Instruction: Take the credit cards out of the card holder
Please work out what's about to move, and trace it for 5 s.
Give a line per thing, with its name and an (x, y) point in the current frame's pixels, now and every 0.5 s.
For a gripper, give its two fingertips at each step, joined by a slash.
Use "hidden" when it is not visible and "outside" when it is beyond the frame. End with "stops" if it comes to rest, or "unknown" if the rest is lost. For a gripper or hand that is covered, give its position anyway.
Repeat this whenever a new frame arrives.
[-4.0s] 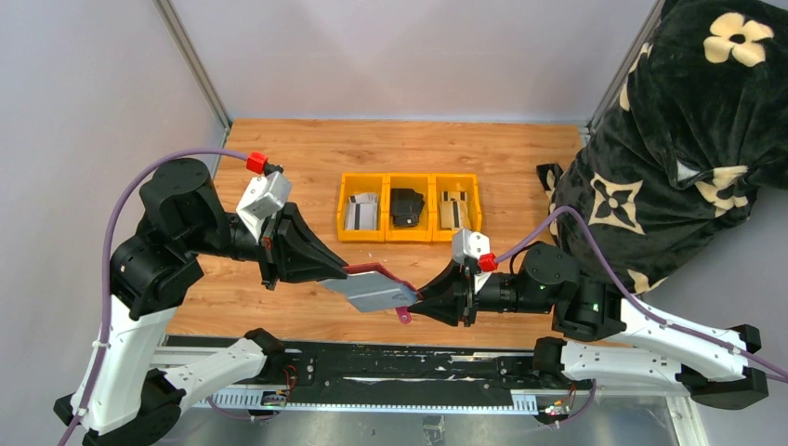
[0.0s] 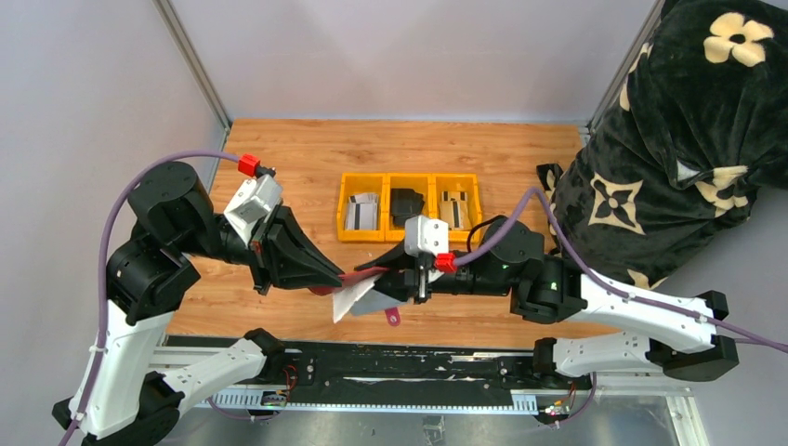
silver credit card: hidden hidden hidden hidden hidden (355, 315) (354, 310) (353, 305) (352, 300) (352, 295) (351, 289)
robot's left gripper: (344, 279)/(343, 281) (333, 246)/(330, 303) (346, 259)/(346, 260) (350, 283)/(350, 284) (354, 290)/(343, 313) (347, 305)/(344, 310) (348, 302)/(338, 318) (352, 293)/(343, 321) (353, 286)/(352, 290) (356, 269)/(357, 272) (345, 280)/(345, 283)
robot's right gripper: (352, 278)/(353, 269) (371, 266)/(371, 265) (345, 270)/(345, 269) (349, 286)/(350, 273) (357, 285)/(357, 285) (362, 266)/(362, 266) (367, 257)/(367, 257) (374, 255)/(374, 255) (378, 250)/(378, 250) (403, 226)/(417, 219) (387, 252)/(402, 220)

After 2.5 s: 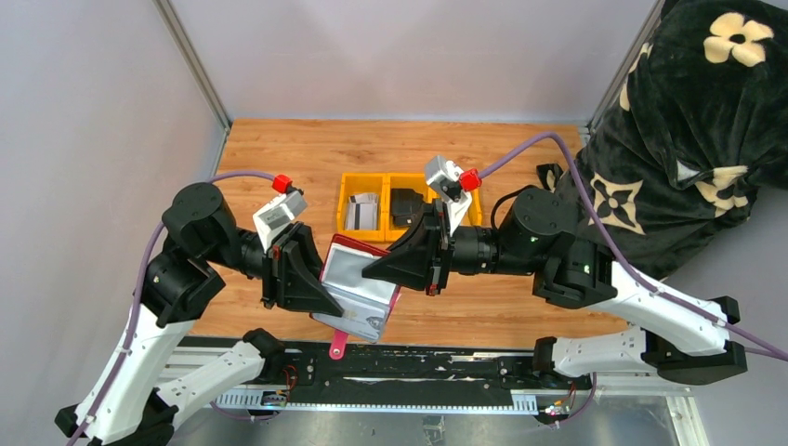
red card holder: (358, 288) (359, 286) (360, 284) (360, 281) (361, 279) (361, 277) (362, 275) (363, 272) (363, 270) (371, 252) (372, 244)
silver credit card: (355, 315) (354, 310) (353, 305) (352, 300) (352, 295) (351, 289) (350, 284) (349, 279) (348, 274) (355, 252) (355, 244)
robot's left gripper: (347, 306)/(344, 310) (347, 302)/(339, 318) (353, 292)/(344, 320) (353, 286)/(352, 290) (356, 269)/(357, 272) (345, 281)/(345, 284) (341, 284)/(341, 287) (344, 273)/(338, 305) (346, 282)/(346, 286) (351, 264)/(352, 267) (351, 256)/(352, 259)
robot's right gripper: (362, 265)/(362, 265) (367, 257)/(367, 257) (373, 255)/(373, 255) (378, 251)/(378, 251) (405, 224)/(420, 218) (386, 254)/(399, 221) (371, 286)/(374, 251) (374, 264)/(374, 264) (379, 263)/(379, 258) (414, 243)/(416, 217) (374, 266)/(377, 250)

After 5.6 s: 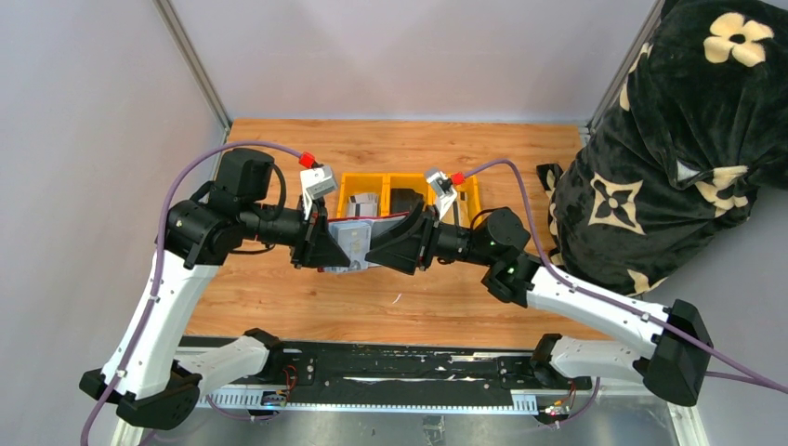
silver credit card: (351, 245) (354, 247) (357, 249) (363, 251) (364, 251) (360, 252) (358, 253) (359, 253) (359, 251) (362, 253) (367, 256)
robot's right gripper: (365, 255)/(365, 245) (363, 251)/(361, 247) (367, 245)/(367, 245) (383, 251)/(383, 251) (389, 257)/(383, 250) (375, 253)/(372, 249) (373, 251)/(373, 251) (384, 250)/(383, 249) (377, 258)/(373, 252) (369, 254)/(369, 254) (380, 257)/(380, 257)

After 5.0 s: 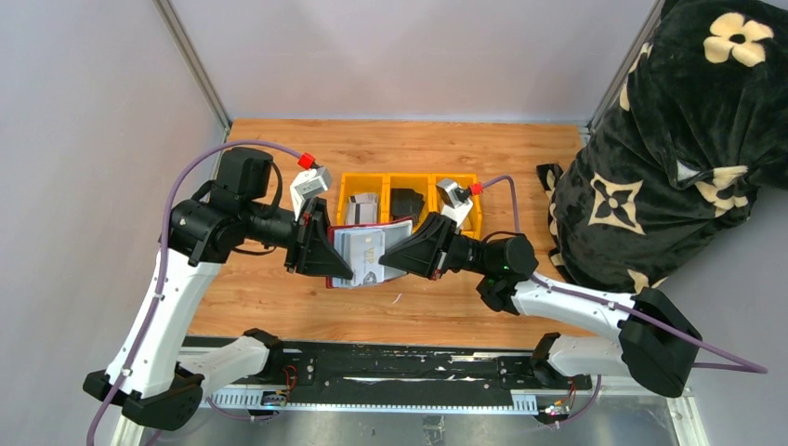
red card holder: (369, 253) (372, 253) (369, 249) (370, 250) (371, 251) (354, 259) (344, 286) (337, 294) (339, 282) (343, 268) (343, 267)
silver credit card: (367, 256) (375, 257) (376, 253) (392, 252) (433, 239) (415, 193) (362, 202) (362, 210) stops
robot's left gripper: (354, 270)/(353, 275) (354, 268)/(353, 271) (353, 265)/(353, 268) (352, 266)/(352, 269) (351, 263)/(351, 266) (333, 269)/(334, 272) (323, 289)/(323, 292) (312, 295)/(312, 297) (324, 273)/(324, 275) (332, 252)/(333, 262) (344, 276)/(345, 300)
robot's right gripper: (380, 256)/(380, 256) (389, 258)/(389, 258) (393, 263)/(381, 250) (385, 253)/(385, 253) (442, 236)/(442, 236) (421, 188)/(421, 188) (363, 201)/(363, 201) (353, 198)/(362, 200) (368, 170)/(385, 171) (426, 180)/(449, 185) (440, 194)/(463, 199)

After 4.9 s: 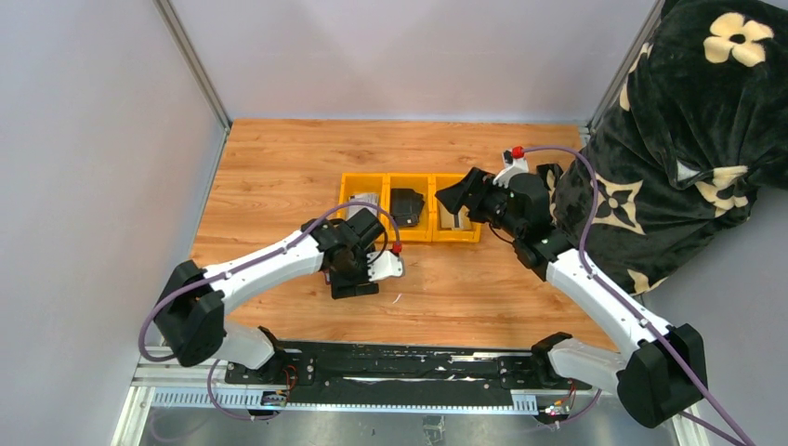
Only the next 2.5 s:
robot's left gripper: (345, 271)/(346, 295) (304, 212)/(325, 240) (285, 228)/(315, 240) (284, 209)/(315, 218) (274, 212)/(307, 216) (274, 211)/(307, 215)
robot's right gripper: (438, 192)/(461, 198) (467, 210)/(497, 211) (527, 224)/(562, 235) (549, 231)/(581, 246) (536, 225)/(569, 234) (530, 226)/(564, 232)

